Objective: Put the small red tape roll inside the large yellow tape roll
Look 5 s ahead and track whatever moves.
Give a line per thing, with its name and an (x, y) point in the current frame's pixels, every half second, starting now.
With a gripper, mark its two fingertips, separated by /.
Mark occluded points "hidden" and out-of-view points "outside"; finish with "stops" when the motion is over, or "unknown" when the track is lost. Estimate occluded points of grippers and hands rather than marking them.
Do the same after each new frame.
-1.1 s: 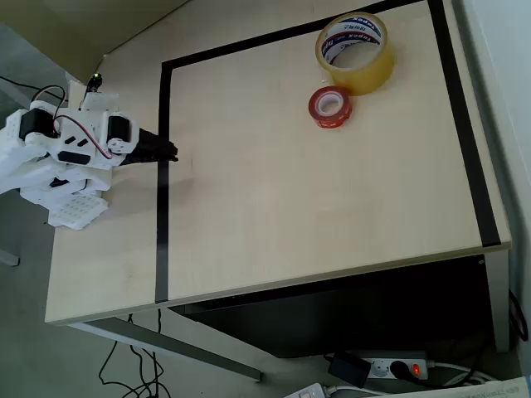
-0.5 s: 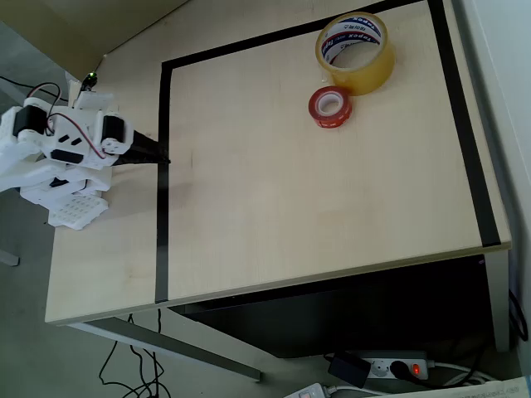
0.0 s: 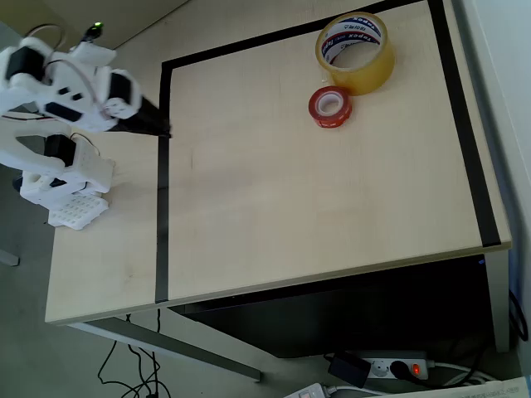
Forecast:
small red tape roll: (330, 107) (330, 107) (330, 107) (330, 107) (319, 110) (306, 113) (294, 116) stops
gripper: (172, 131)/(173, 131) (215, 123)/(234, 109) (257, 130)/(288, 112) (286, 111)/(313, 86) (294, 128)/(321, 105) (285, 129)/(300, 116) (263, 128)/(283, 113) (263, 126)/(288, 107) (259, 121)/(284, 100) (265, 132)/(290, 114) (266, 136)/(291, 118)

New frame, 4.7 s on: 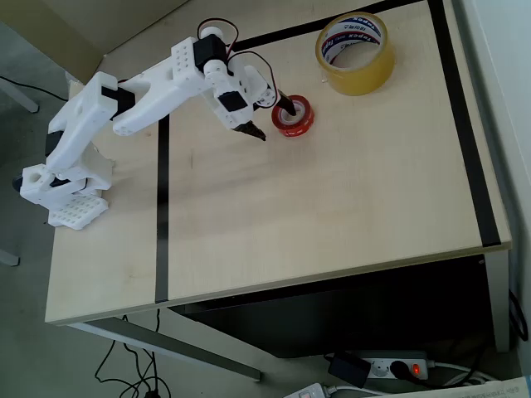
small red tape roll: (293, 116) (291, 117) (287, 119) (293, 98) (320, 37) (336, 34) (348, 53) (354, 66) stops
gripper: (266, 136)/(292, 118) (266, 137)/(291, 120) (265, 136)/(272, 131) (278, 118)/(284, 112) (315, 56)/(318, 48) (331, 54)/(334, 46) (332, 60)/(339, 42) (293, 101)/(293, 101) (216, 88)/(216, 88) (193, 124)/(193, 124) (186, 144)/(186, 144)

